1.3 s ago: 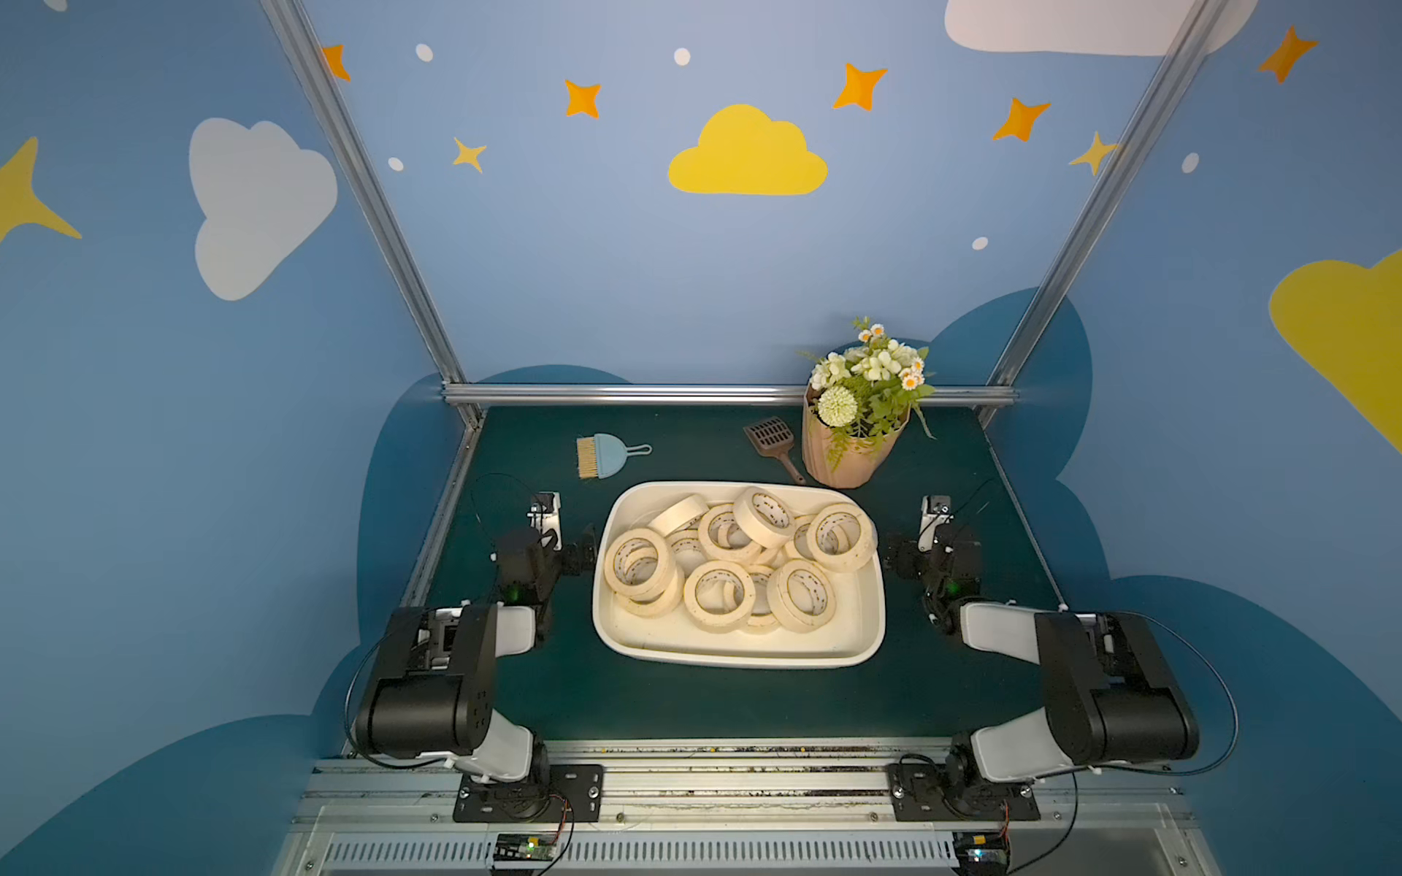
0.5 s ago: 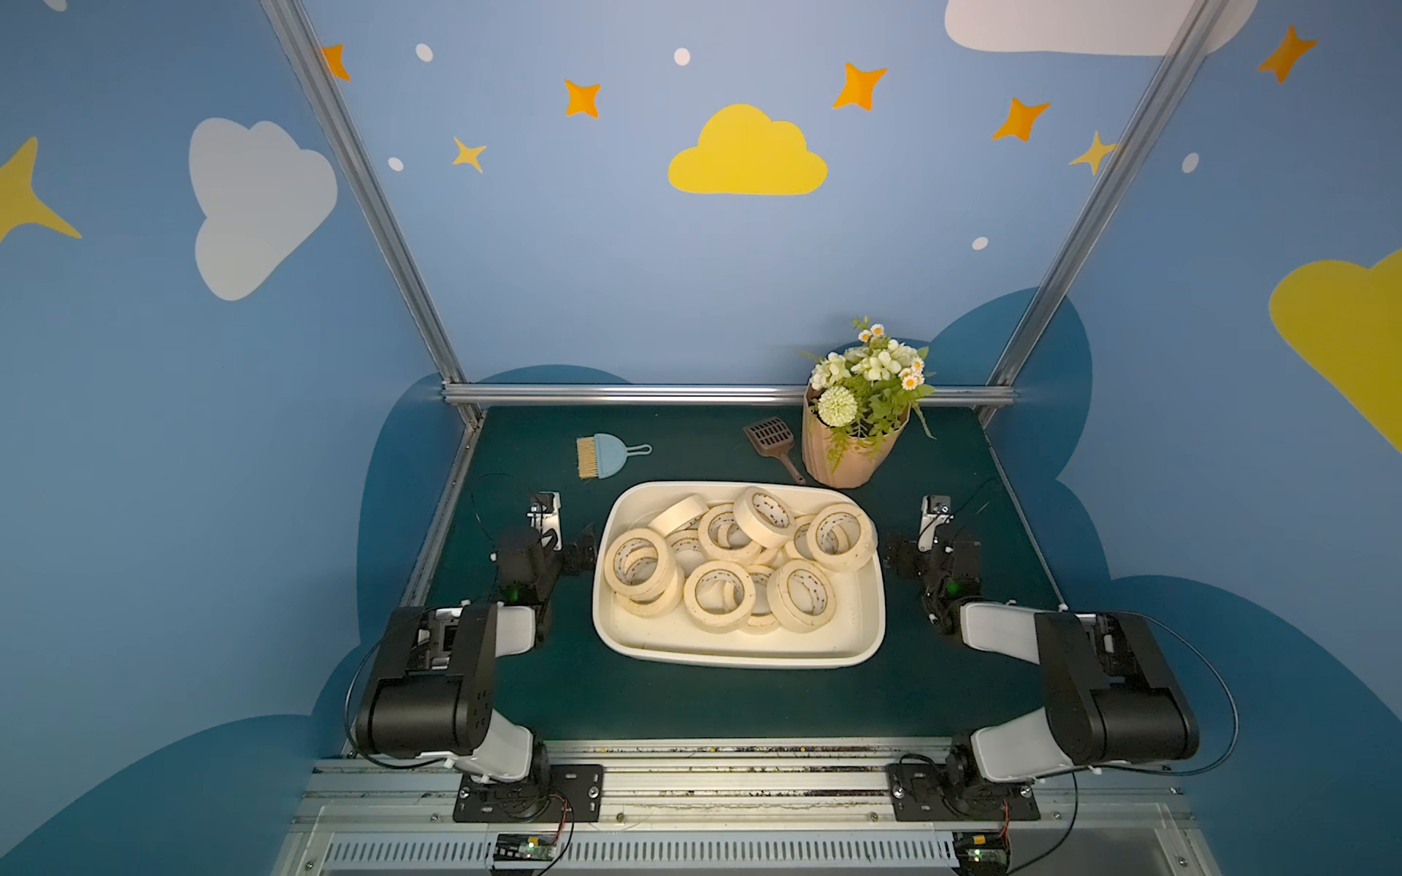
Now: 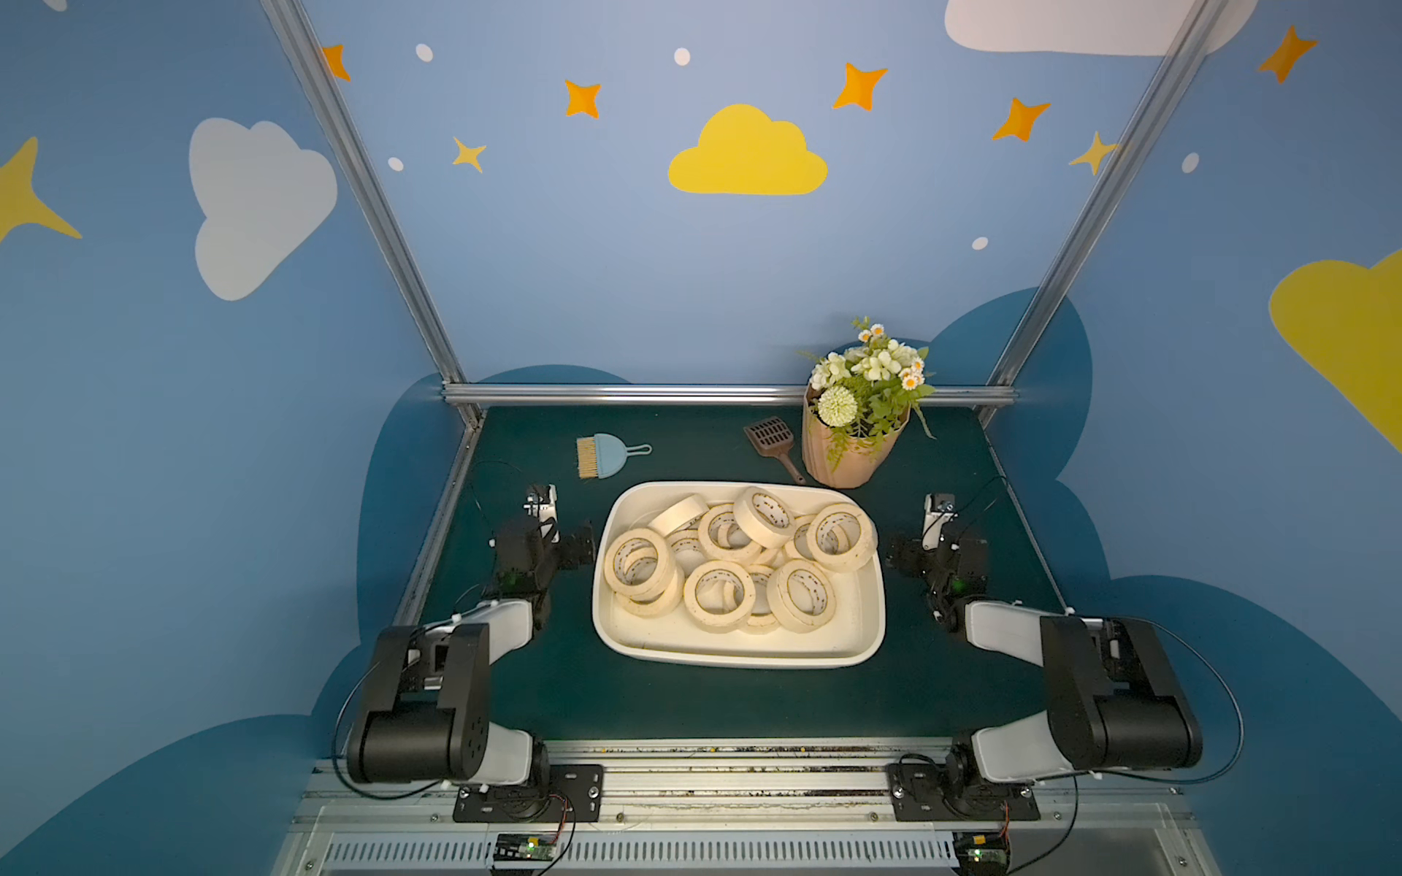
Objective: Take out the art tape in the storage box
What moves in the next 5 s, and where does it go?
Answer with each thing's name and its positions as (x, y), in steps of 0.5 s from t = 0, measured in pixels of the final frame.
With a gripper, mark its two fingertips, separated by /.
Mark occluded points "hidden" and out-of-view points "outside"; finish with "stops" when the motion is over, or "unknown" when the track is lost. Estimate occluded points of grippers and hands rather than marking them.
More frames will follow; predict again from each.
cream masking tape roll: (637, 563) (637, 563) (637, 563) (637, 563) (677, 532) (716, 502) (756, 471) (809, 479) (881, 491) (926, 500) (972, 509)
left gripper: (594, 539)/(594, 556) (621, 542)/(618, 563) (648, 546)/(643, 569) (675, 550)/(668, 576) (705, 522)/(694, 545) (735, 494)/(719, 515) (765, 466)/(745, 484) (760, 479)/(734, 506) (751, 497)/(719, 532) (754, 496)/(729, 527) (756, 495)/(739, 522)
right gripper: (885, 543)/(887, 563) (872, 542)/(875, 566) (859, 542)/(862, 570) (846, 541)/(850, 574) (820, 515)/(824, 548) (794, 488)/(799, 523) (769, 462)/(773, 497) (822, 474)/(825, 502) (894, 491)/(896, 508) (938, 495)/(944, 511) (981, 499)/(992, 513)

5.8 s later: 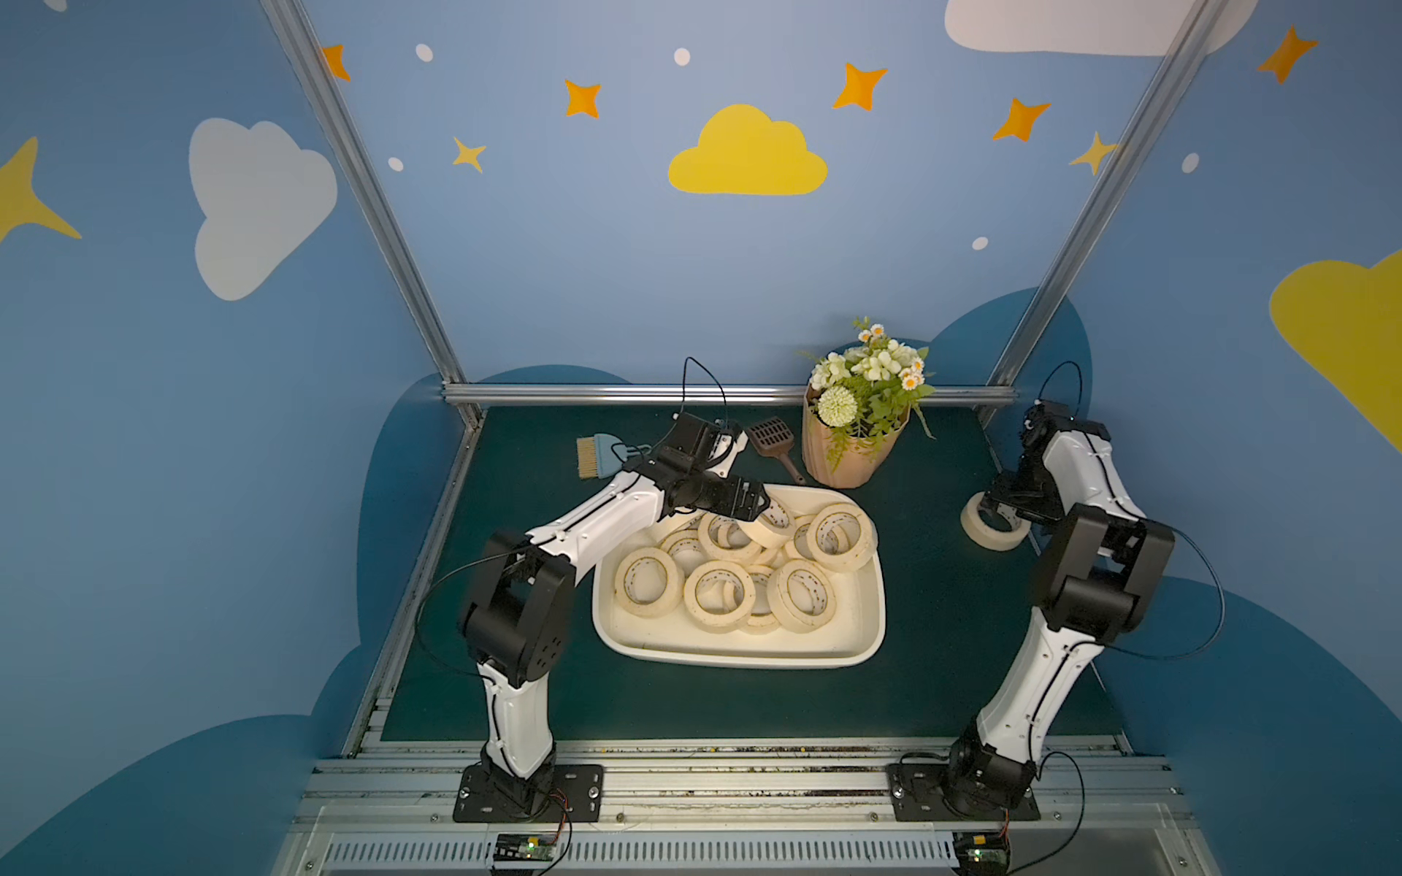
cream masking tape roll: (762, 517) (765, 517) (768, 520) (769, 526) (779, 534) (784, 528) (852, 516) (953, 532) (935, 513) stops
left gripper: (769, 499)/(756, 521) (762, 502)/(751, 521) (768, 506)/(757, 525) (767, 510)/(756, 526) (776, 519)/(765, 535) (772, 517)/(758, 536) (764, 504)/(746, 537) (708, 516)/(697, 546) stops
right gripper: (992, 502)/(1014, 521) (883, 510)/(883, 541) (839, 525)/(839, 558) (825, 511)/(822, 540) (803, 498)/(799, 521) (810, 504)/(808, 524) (878, 494)/(877, 515) (977, 512)/(982, 530) (956, 498)/(965, 513) (951, 488)/(962, 506) (943, 484)/(952, 512)

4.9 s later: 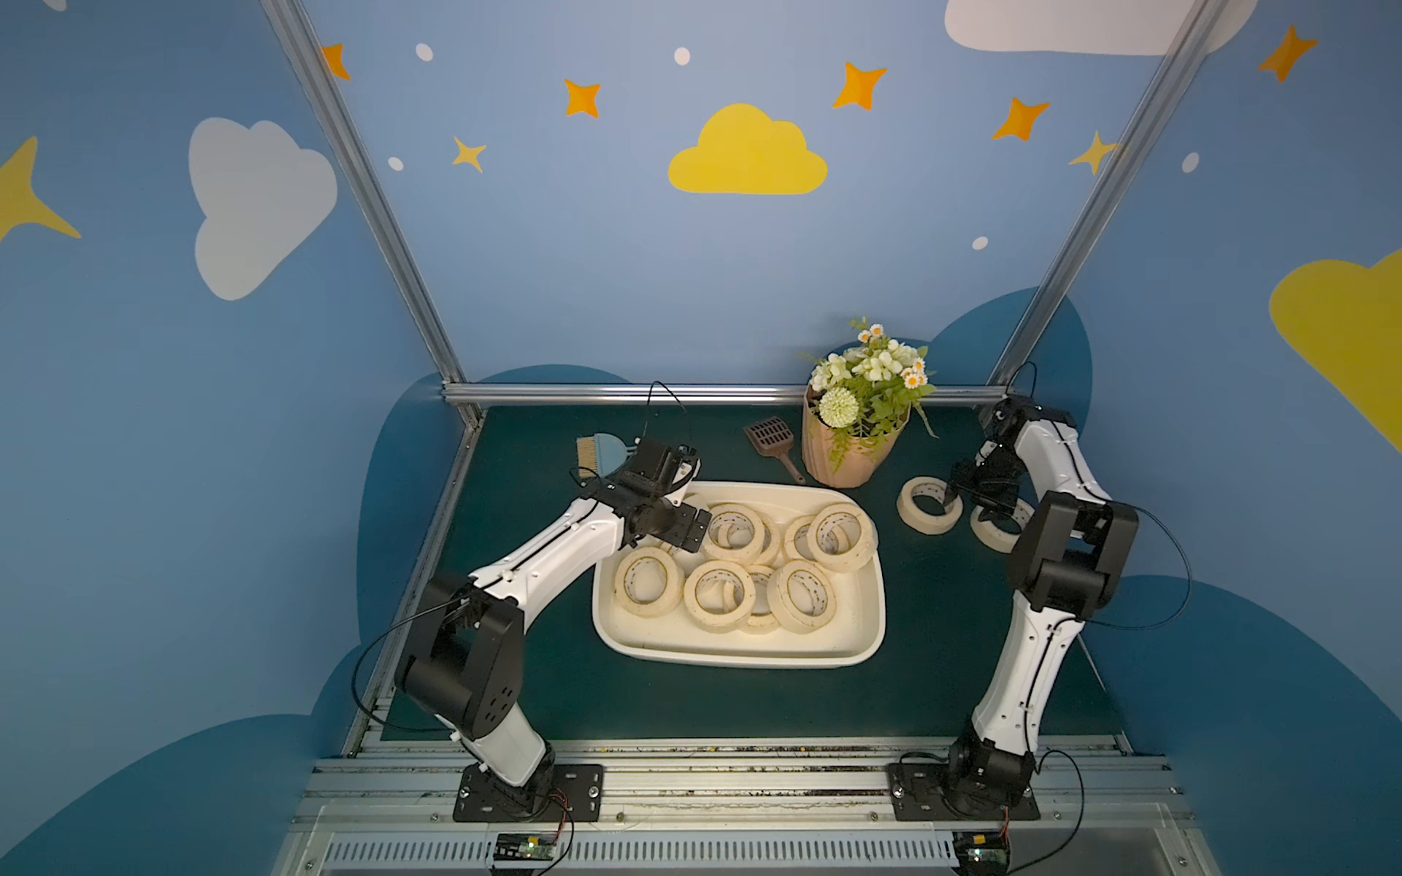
cream masking tape roll: hidden (675, 519) (664, 515) (714, 503) (745, 499) (756, 496) (865, 504) (946, 545) (902, 533) (876, 517) (875, 511)
left gripper: (710, 519)/(697, 550) (694, 517)/(683, 542) (681, 510)/(670, 530) (714, 499)/(694, 525) (741, 493)/(717, 516) (744, 491)/(721, 511) (739, 494)/(717, 523) (730, 511)/(718, 537) (733, 522)/(722, 545) (726, 523)/(715, 545) (721, 523)/(710, 545)
right gripper: (953, 477)/(964, 506) (901, 508)/(902, 535) (868, 517)/(863, 545) (798, 494)/(791, 518) (769, 480)/(763, 503) (785, 483)/(779, 500) (894, 497)/(891, 514) (972, 532)/(974, 551) (920, 513)/(930, 530) (896, 505)/(907, 520) (896, 503)/(906, 522)

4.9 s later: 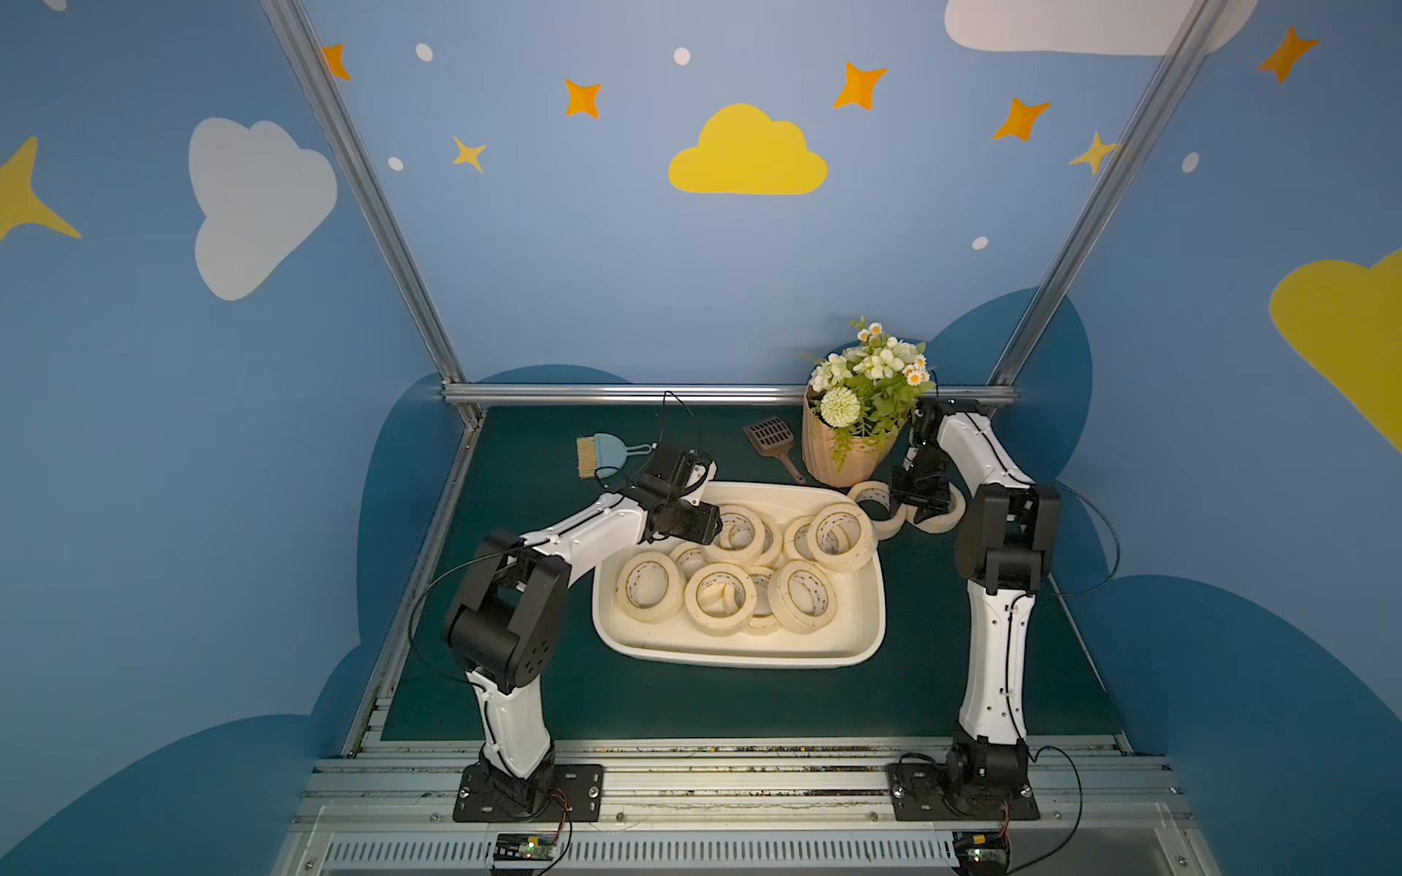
cream masking tape roll: (736, 534) (736, 534) (736, 537) (751, 543) (766, 545) (799, 542) (940, 564) (1021, 581) stops
left gripper: (721, 523)/(710, 545) (721, 523)/(710, 545) (727, 526)/(716, 543) (743, 527)/(731, 546) (760, 528)/(745, 550) (779, 528)/(760, 556) (792, 526)/(774, 553) (802, 527)/(785, 553) (807, 528)/(790, 554) (814, 527)/(797, 552) (823, 526)/(807, 548)
right gripper: (894, 502)/(907, 517) (903, 506)/(905, 534) (839, 528)/(837, 558) (806, 523)/(804, 548) (789, 519)/(787, 540) (819, 523)/(820, 542) (964, 549)/(970, 567) (1042, 566)/(1052, 584) (1047, 568)/(1059, 587) (1035, 562)/(1049, 586) (984, 555)/(993, 583)

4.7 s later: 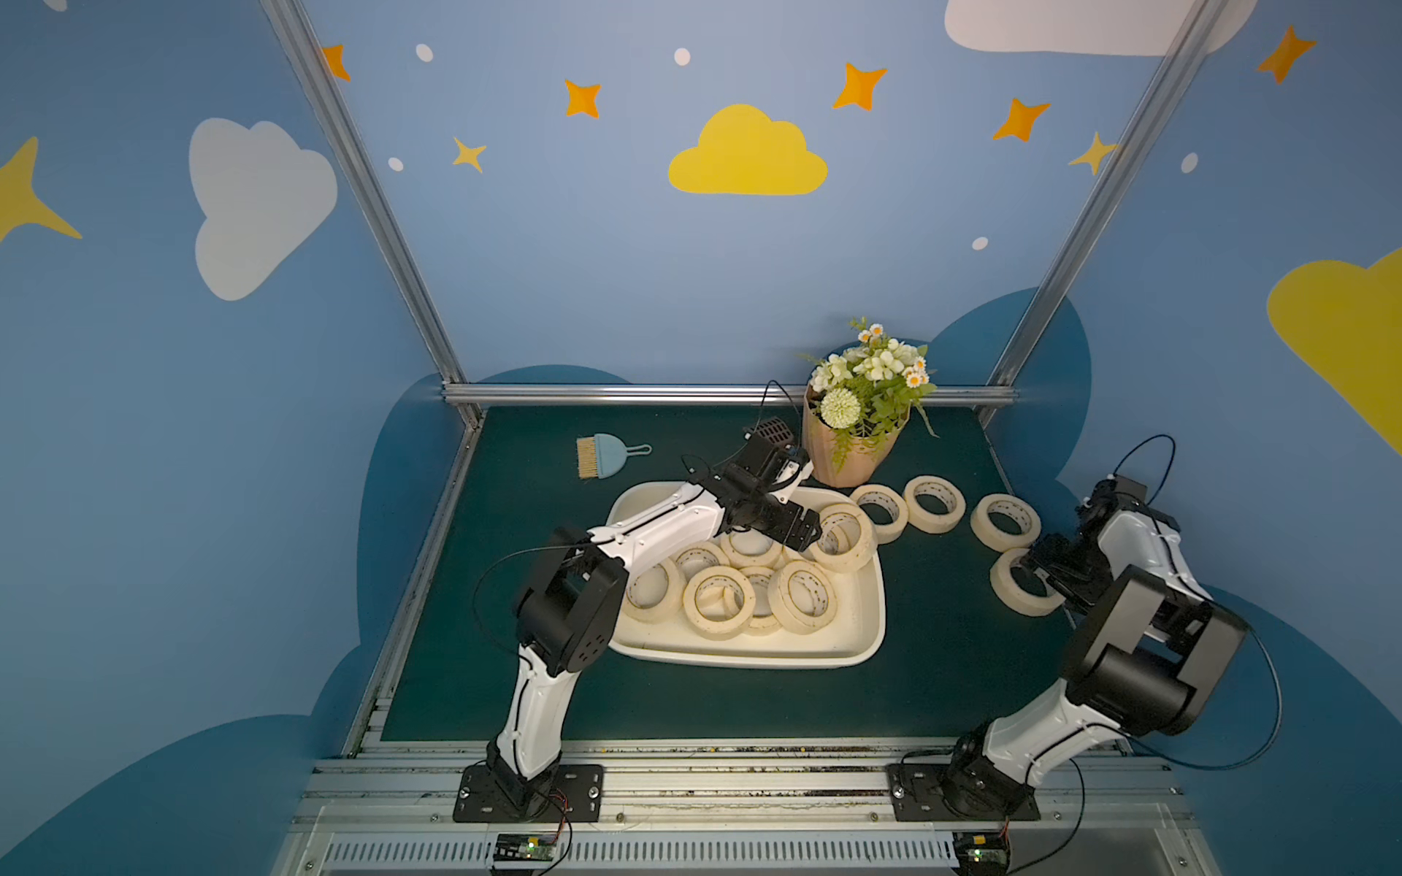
cream masking tape roll: (841, 537) (841, 537) (840, 535) (834, 530) (834, 543) (849, 552) (896, 555) (965, 584) (956, 584) stops
left gripper: (819, 526)/(802, 550) (827, 526)/(812, 547) (831, 526)/(818, 545) (824, 527)/(813, 544) (828, 533)/(814, 551) (833, 537)/(816, 558) (824, 538)/(801, 567) (816, 569)/(793, 593) (816, 585)/(793, 609) (808, 583)/(787, 605) (805, 581)/(786, 598)
right gripper: (1027, 558)/(1043, 587) (946, 551)/(950, 580) (878, 542)/(874, 570) (866, 526)/(862, 552) (861, 521)/(857, 544) (868, 530)/(869, 551) (916, 540)/(918, 559) (982, 571)/(991, 588) (973, 570)/(985, 587) (962, 554)/(970, 575) (930, 542)/(931, 570)

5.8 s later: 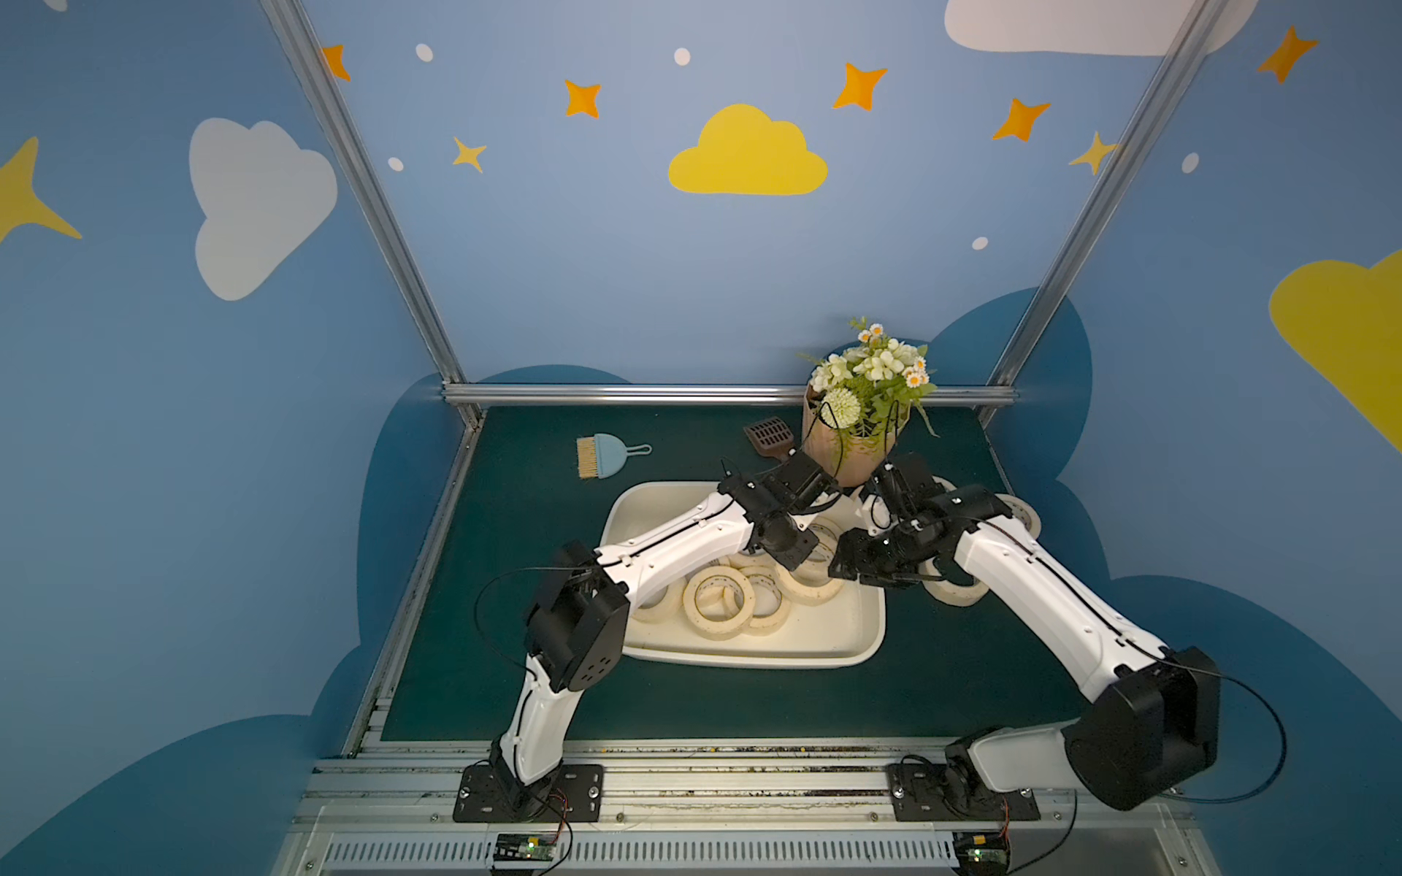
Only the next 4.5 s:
cream masking tape roll: (810, 567) (820, 569) (863, 550) (938, 549) (906, 562) (880, 570) stops
cream masking tape roll: (751, 543) (751, 543) (751, 543) (751, 543) (748, 543) (733, 542) (727, 541) (726, 541) (725, 541) (722, 528)
cream masking tape roll: (648, 587) (648, 587) (648, 587) (648, 587) (645, 587) (626, 589) stops
cream masking tape roll: (719, 602) (719, 602) (719, 602) (718, 602) (715, 602) (696, 602) stops
cream masking tape roll: (815, 545) (815, 545) (815, 545) (815, 545) (811, 545) (793, 545) stops
left gripper: (813, 552)/(795, 567) (820, 549)/(800, 570) (823, 543)/(801, 573) (790, 534)/(773, 564) (765, 529)/(751, 558) (753, 526)/(740, 555) (745, 527)/(732, 554) (730, 521)/(718, 548) (722, 525)/(713, 547) (716, 518)/(707, 536)
right gripper: (839, 547)/(833, 576) (841, 550)/(836, 572) (882, 541)/(881, 559) (957, 542)/(960, 559) (919, 546)/(928, 562) (893, 554)/(906, 569) (895, 556)/(908, 573) (887, 543)/(894, 567) (868, 555)/(869, 584) (828, 537)/(828, 567)

